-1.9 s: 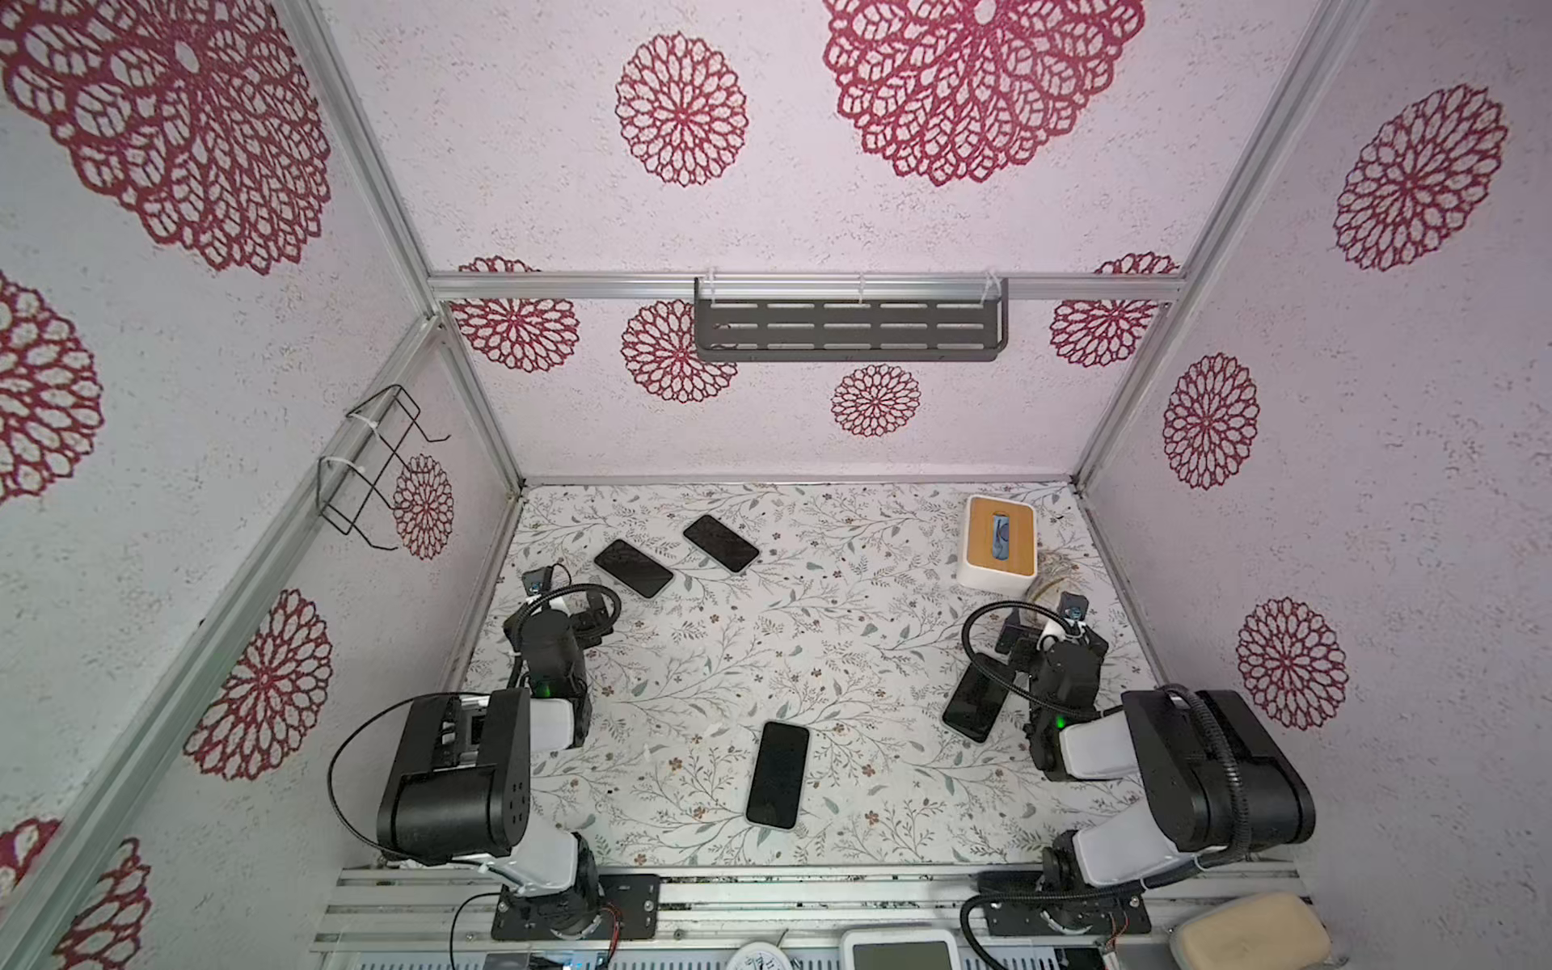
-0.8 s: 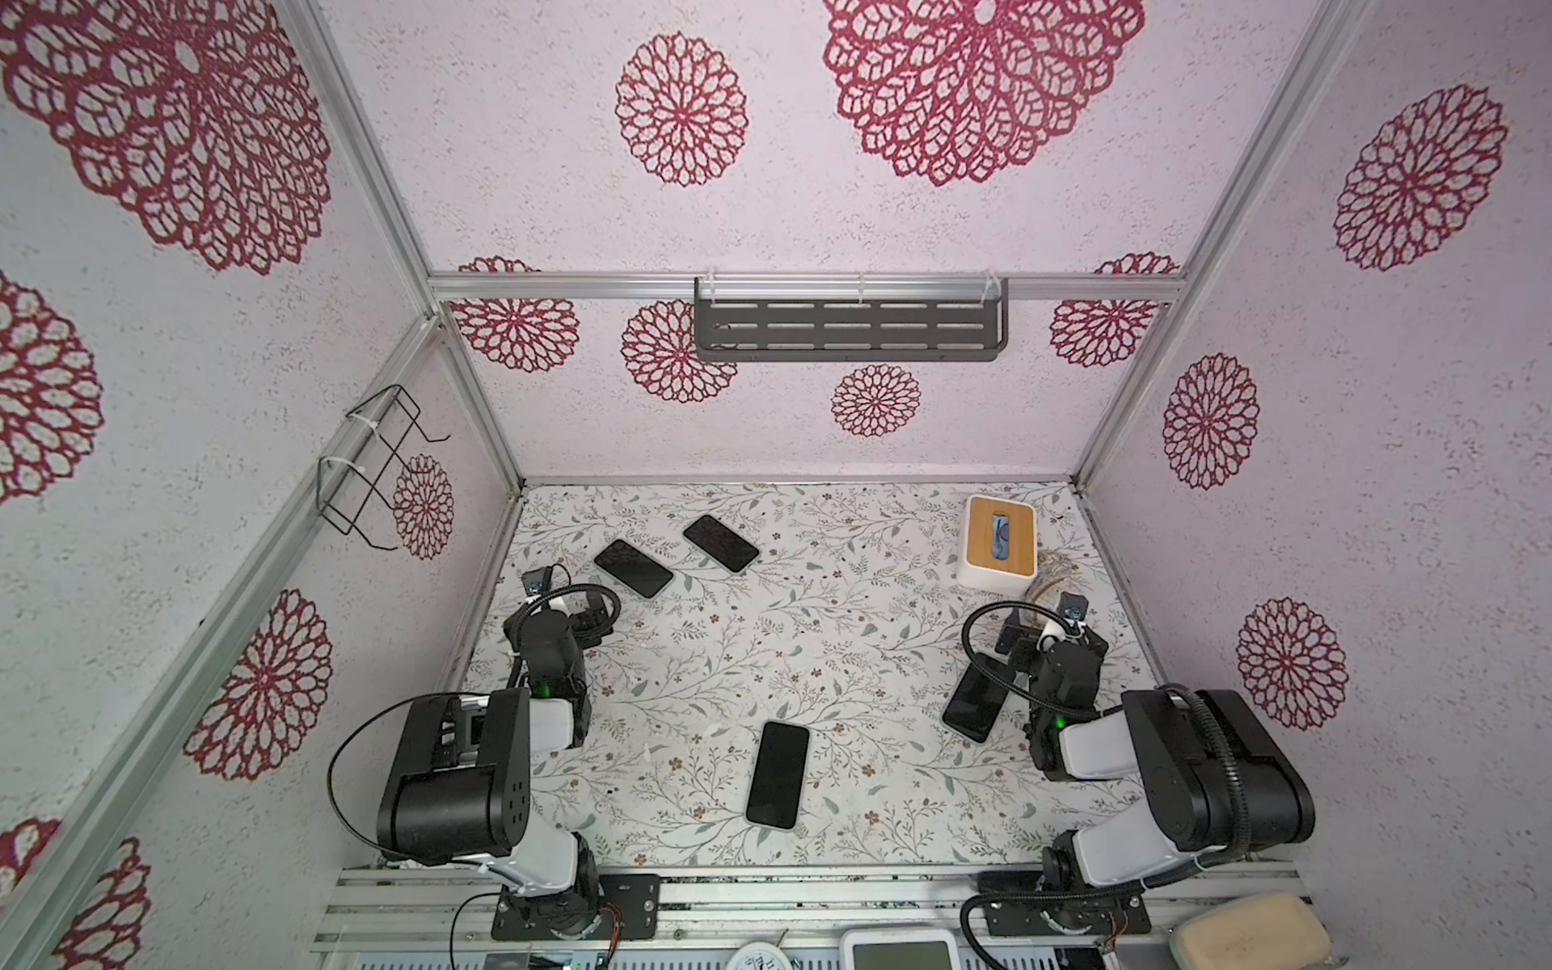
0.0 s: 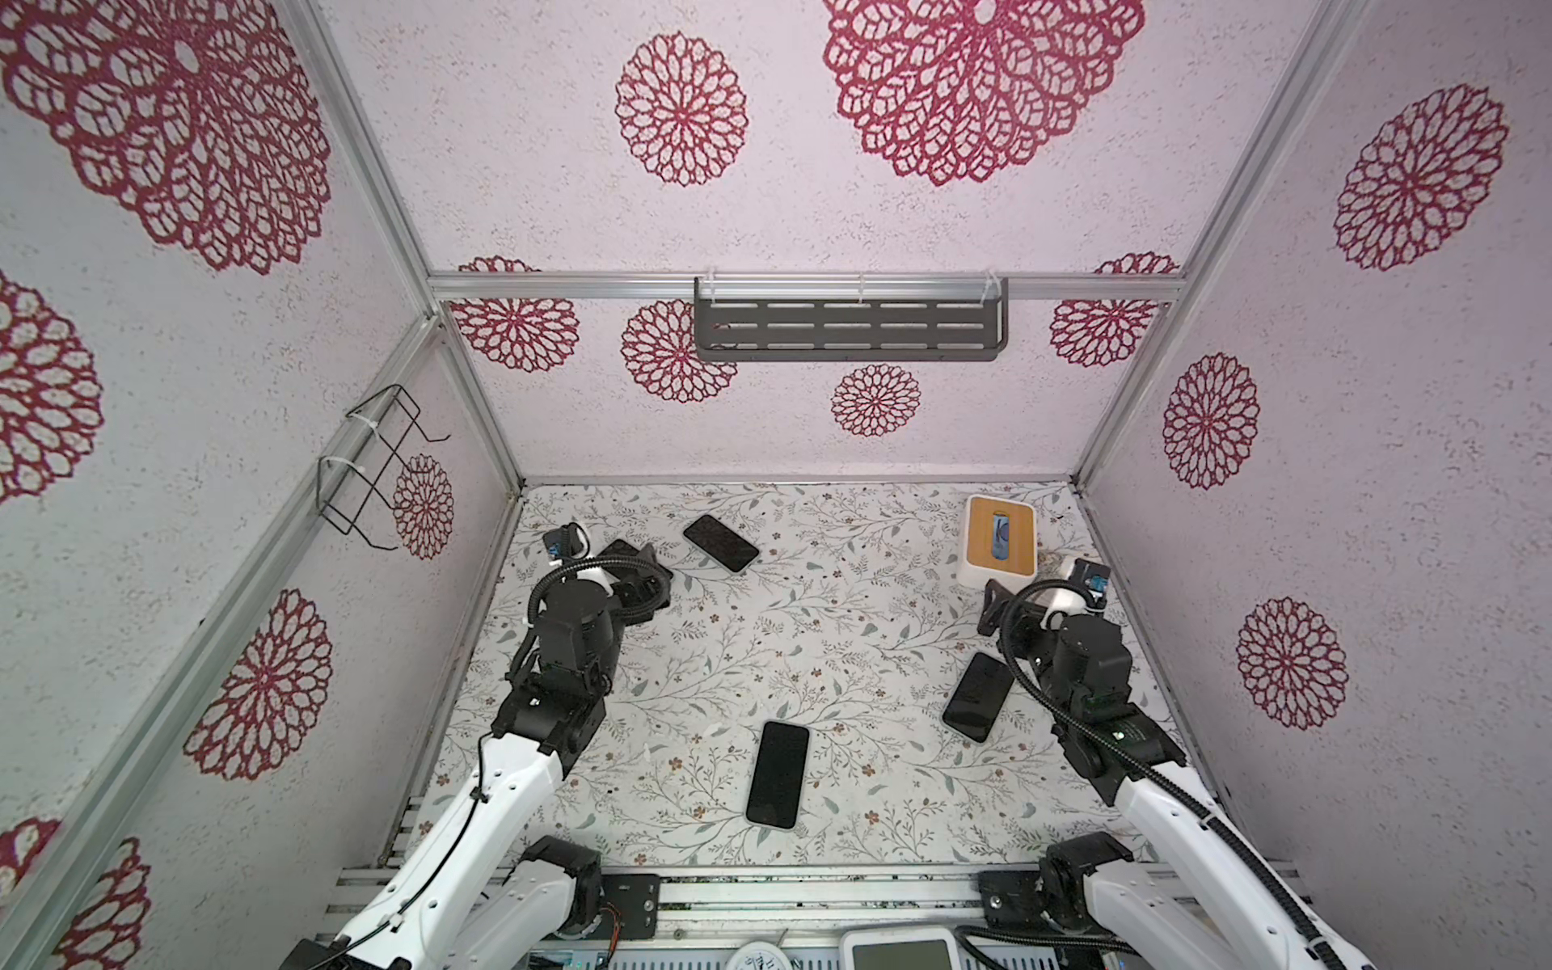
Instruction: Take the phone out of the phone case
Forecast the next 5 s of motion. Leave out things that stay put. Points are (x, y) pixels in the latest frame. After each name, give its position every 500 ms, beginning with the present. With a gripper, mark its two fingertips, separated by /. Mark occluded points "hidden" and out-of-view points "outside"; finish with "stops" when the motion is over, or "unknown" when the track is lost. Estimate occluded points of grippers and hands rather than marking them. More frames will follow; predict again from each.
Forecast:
black phone in light-edged case: (778, 774) (778, 774) (778, 774) (778, 773) (774, 768) (770, 763) (766, 752) (761, 737) (769, 720) stops
robot's left gripper: (587, 567)/(651, 549) (638, 657)/(698, 640) (627, 671)/(687, 649) (621, 675)/(681, 653) (619, 674)/(679, 652) (619, 678)/(679, 656) (612, 680)/(673, 658) (604, 688)/(665, 665) (607, 691)/(668, 667) (613, 694)/(672, 669) (650, 699)/(701, 673)
robot's right gripper: (988, 584)/(1050, 601) (878, 699)/(933, 686) (823, 792)/(872, 756) (800, 824)/(845, 777) (799, 822)/(845, 771) (789, 818)/(832, 765) (751, 800)/(789, 743) (737, 769)/(767, 710) (758, 742)/(783, 686) (773, 739)/(792, 683) (773, 743)/(786, 684)

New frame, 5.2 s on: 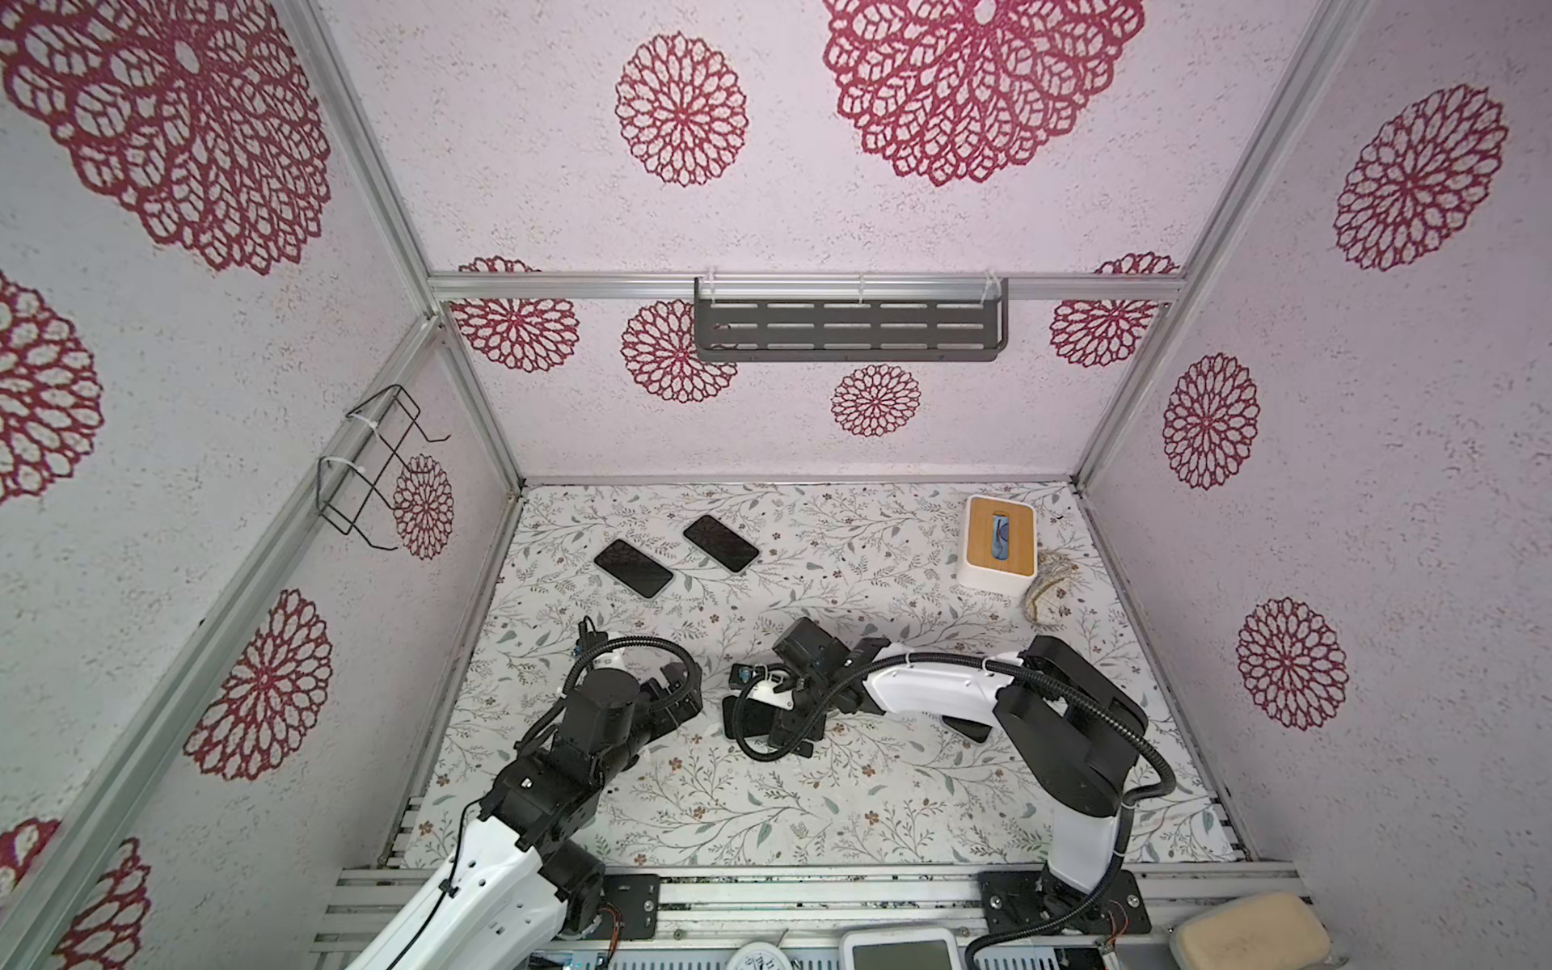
robot's left gripper: (651, 697)/(700, 670) (644, 697)/(691, 668) (641, 700)/(688, 670) (640, 704)/(687, 674) (633, 704)/(678, 674) (644, 715)/(685, 681) (659, 720)/(690, 682) stops
robot's right gripper: (773, 744)/(784, 685) (771, 736)/(780, 688) (772, 740)/(782, 689) (772, 736)/(783, 679) (770, 739)/(780, 688) (770, 737)/(781, 693) (776, 719)/(785, 692) (779, 721)/(800, 671) (773, 710)/(796, 657) (781, 721)/(803, 670) (782, 724)/(804, 675)

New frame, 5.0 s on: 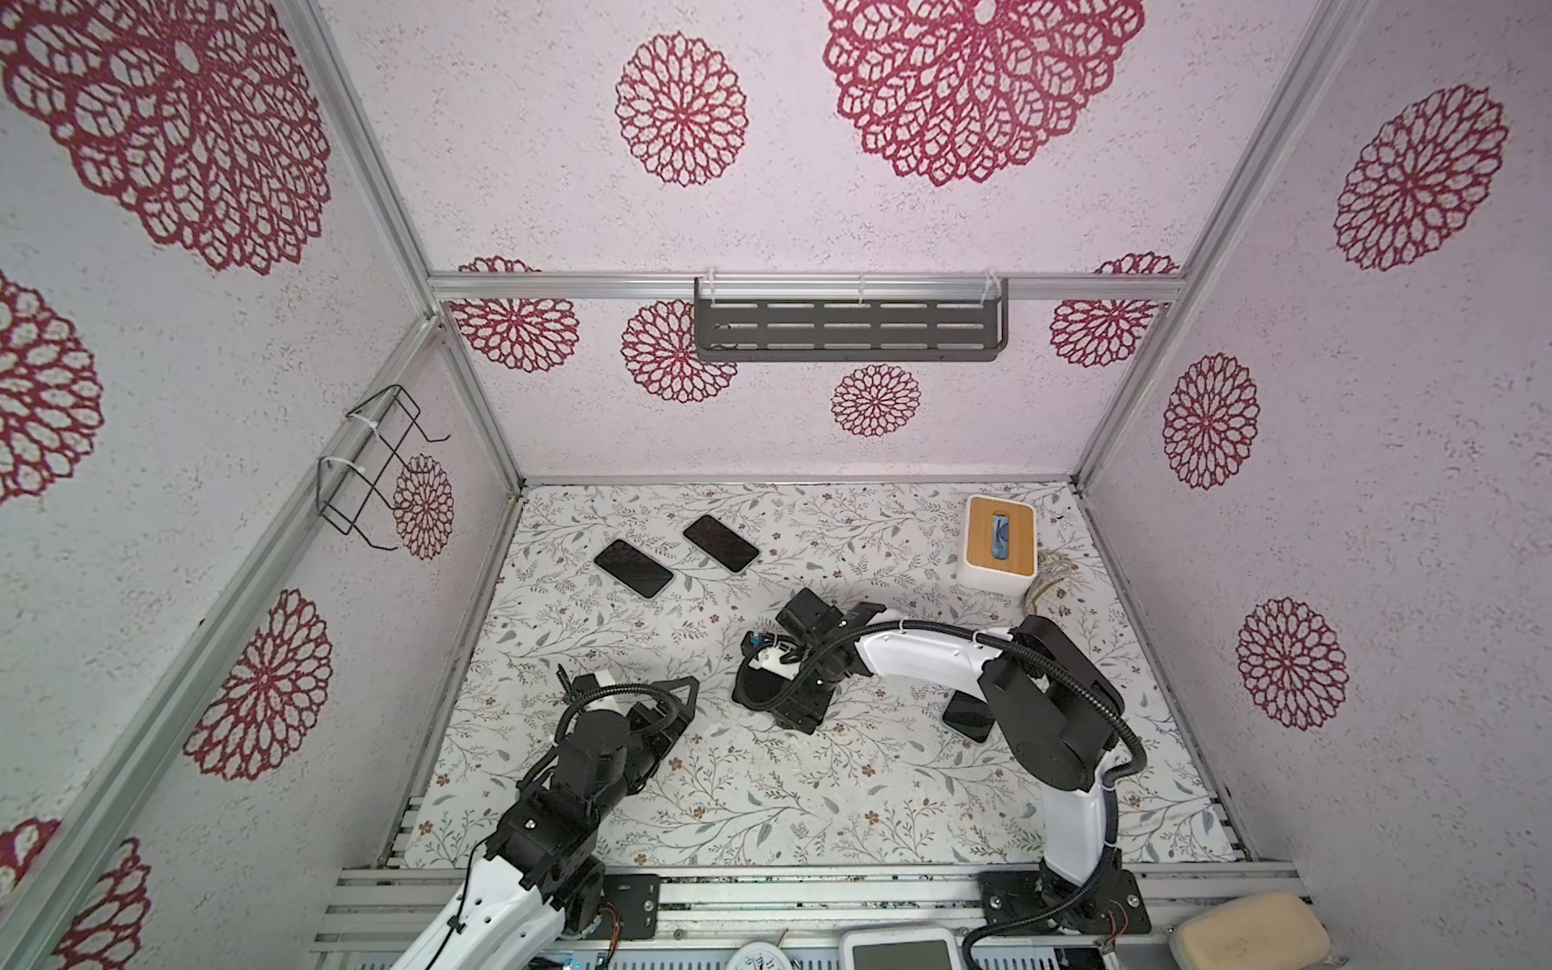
black phone in light-edged case: (781, 691) (781, 692) (782, 692) (787, 686) (792, 680) (785, 680) (778, 681) (778, 681) (763, 666) (725, 628) (749, 612)
robot's left gripper: (671, 724)/(697, 684) (671, 724)/(698, 684) (676, 720)/(701, 681) (684, 714)/(705, 674) (694, 716)/(715, 675) (713, 702)/(730, 661) (738, 688)/(748, 658) (756, 675)/(757, 665) (754, 666)/(755, 661) (703, 608)/(705, 605) (734, 573)/(738, 573)
robot's right gripper: (782, 724)/(804, 676) (782, 725)/(802, 678) (781, 722)/(798, 682) (782, 717)/(802, 679) (790, 703)/(813, 668) (775, 699)/(798, 664) (773, 707)/(794, 673) (774, 709)/(796, 675) (774, 709)/(801, 666) (810, 674)/(847, 628) (797, 729)/(817, 681)

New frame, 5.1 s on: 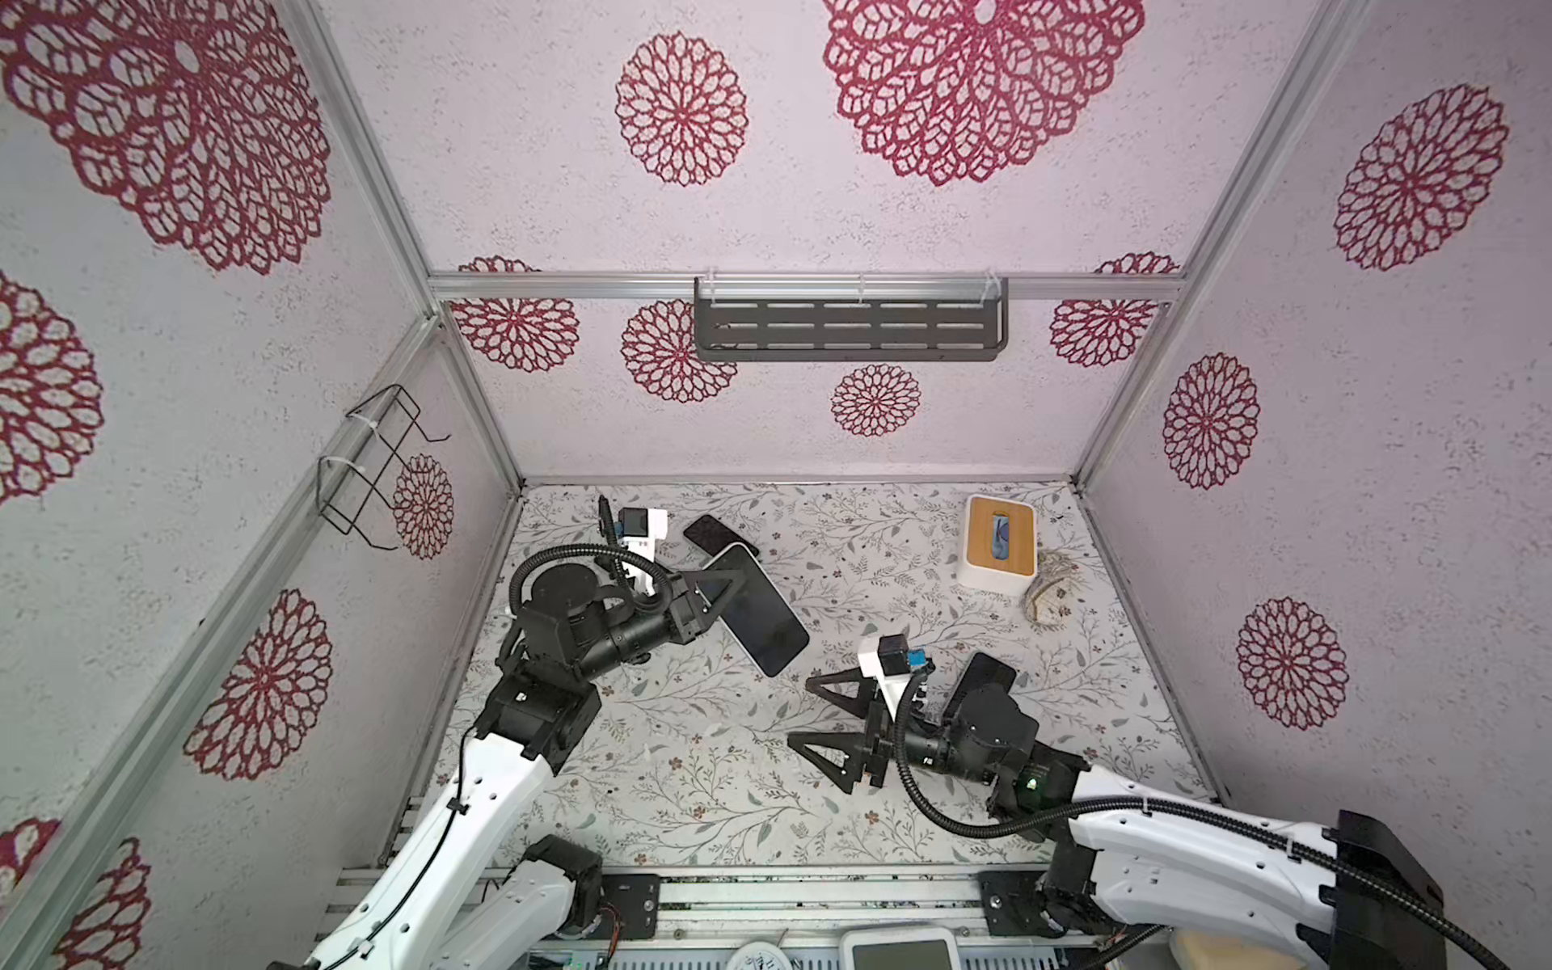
robot's right gripper: (789, 737)/(806, 685) (777, 714)/(792, 677) (777, 701)/(788, 673) (780, 692)/(787, 674) (782, 687)/(787, 675) (783, 685)/(785, 679) (788, 691)/(794, 678) (805, 700)/(816, 664) (801, 692)/(807, 661) (799, 682)/(802, 662) (801, 672)/(802, 663)

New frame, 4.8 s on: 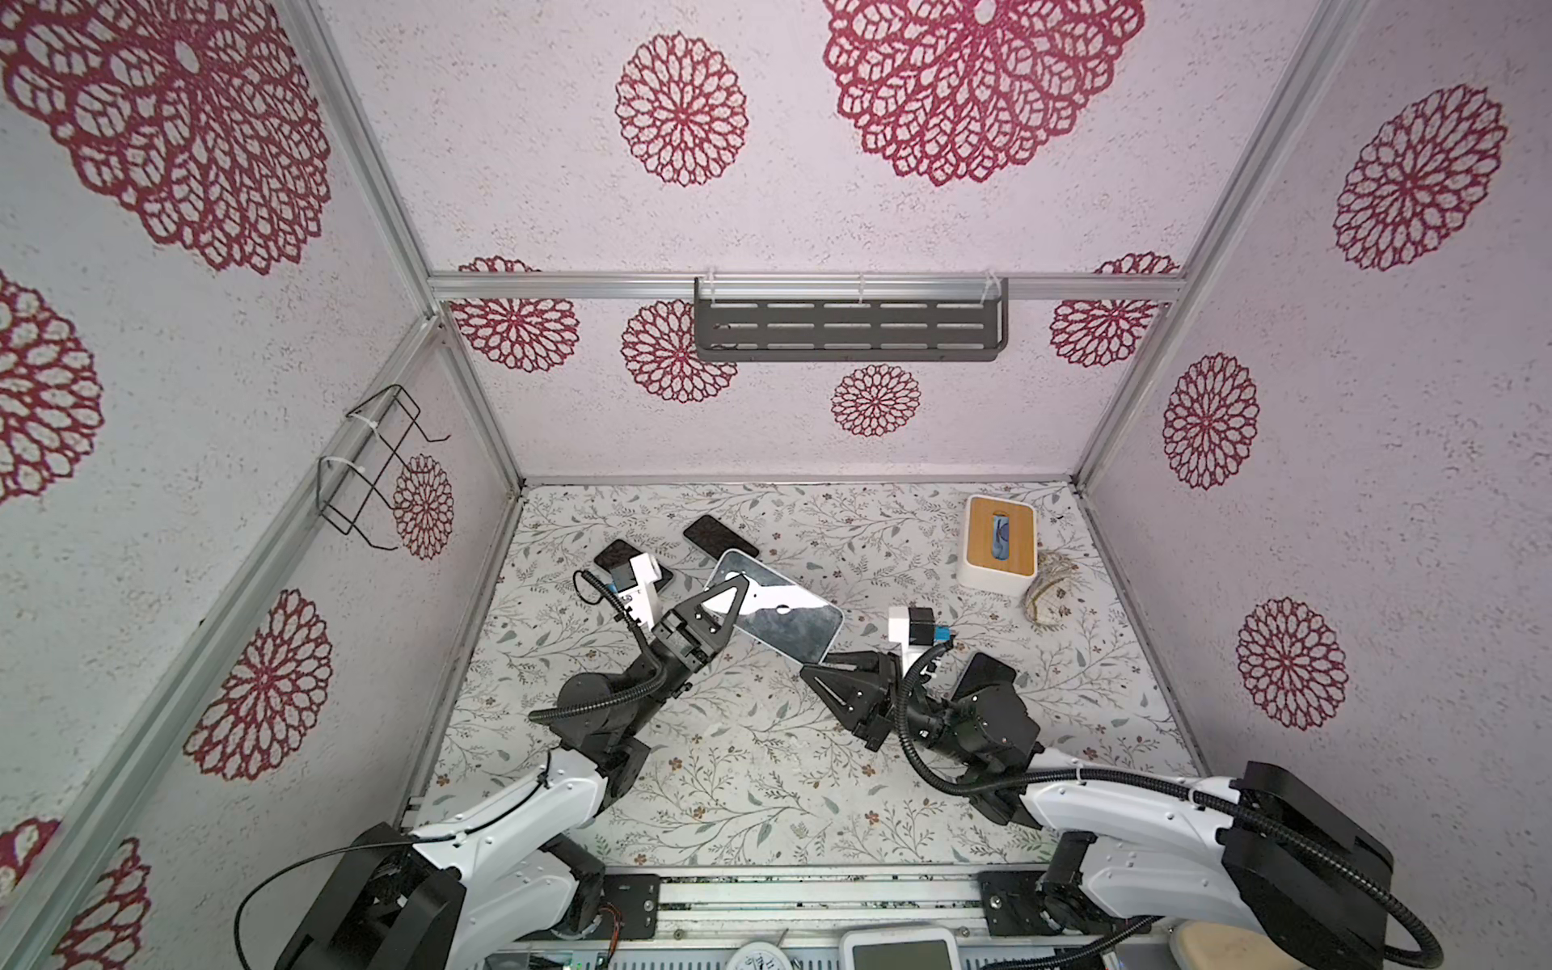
black phone in light-edged case: (776, 606) (776, 608) (774, 600) (769, 597) (720, 657) (723, 694) (725, 694) (727, 690) (730, 686) (740, 681) (752, 674)
robot's left gripper: (744, 579)/(743, 579) (746, 584)/(746, 582) (748, 577)/(749, 574) (741, 571)/(743, 569) (708, 617)/(712, 621) (724, 656)/(728, 661) (727, 656)/(731, 662) (731, 655)/(735, 660) (734, 651)/(738, 656) (751, 645)/(754, 650) (769, 638)/(772, 642)
robot's right gripper: (801, 673)/(802, 662) (801, 674)/(803, 666) (799, 665)/(802, 657) (795, 665)/(810, 638) (802, 723)/(818, 669) (781, 741)/(782, 687) (773, 746)/(769, 702) (765, 745)/(761, 711) (761, 743)/(758, 728) stops

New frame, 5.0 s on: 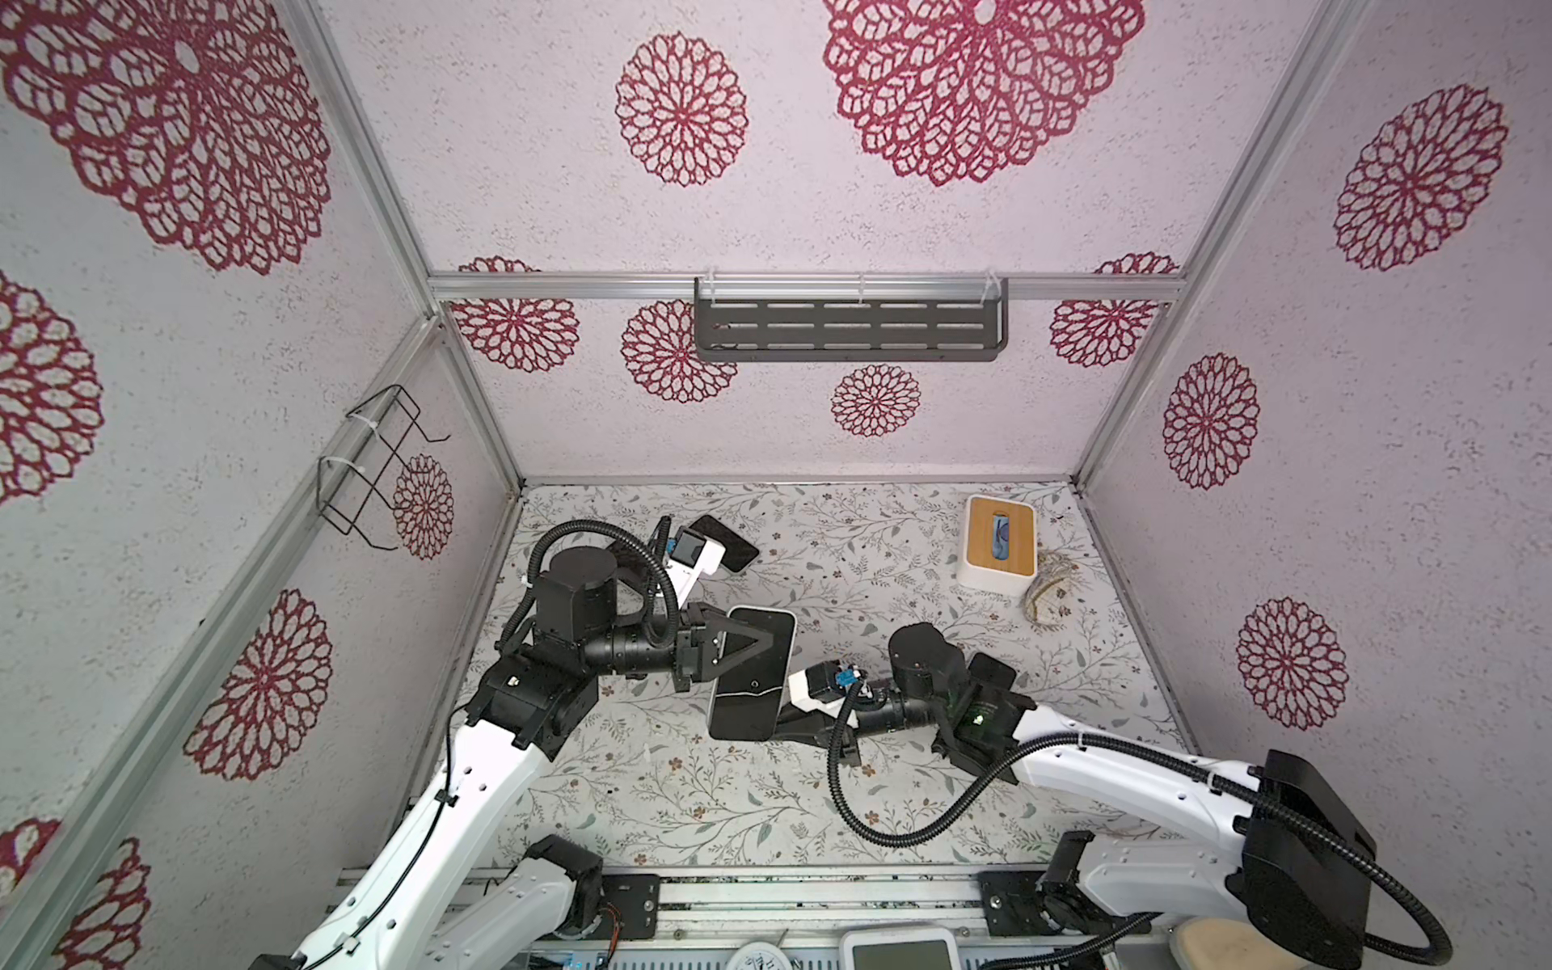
black phone in light-edged case: (752, 674) (742, 652) (753, 628) (766, 632) (774, 630) (781, 630) (788, 632) (795, 637) (804, 640) (811, 638) (818, 633)
robot's left gripper: (769, 638)/(772, 642) (749, 612)/(752, 613) (760, 587)/(762, 588) (771, 594)/(773, 595) (776, 592)/(778, 593) (779, 593)/(781, 594) (789, 595)/(790, 596) (793, 602)/(795, 604) (804, 607)/(806, 609) stops
robot's right gripper: (761, 735)/(760, 726) (788, 740)/(792, 697) (781, 733)/(789, 691) (773, 713)/(781, 677) (783, 701)/(789, 668) (795, 698)/(800, 669) (804, 695)/(807, 667) (810, 701)/(814, 677) (815, 705)/(817, 680) (827, 701)/(824, 674) (842, 691)/(839, 665)

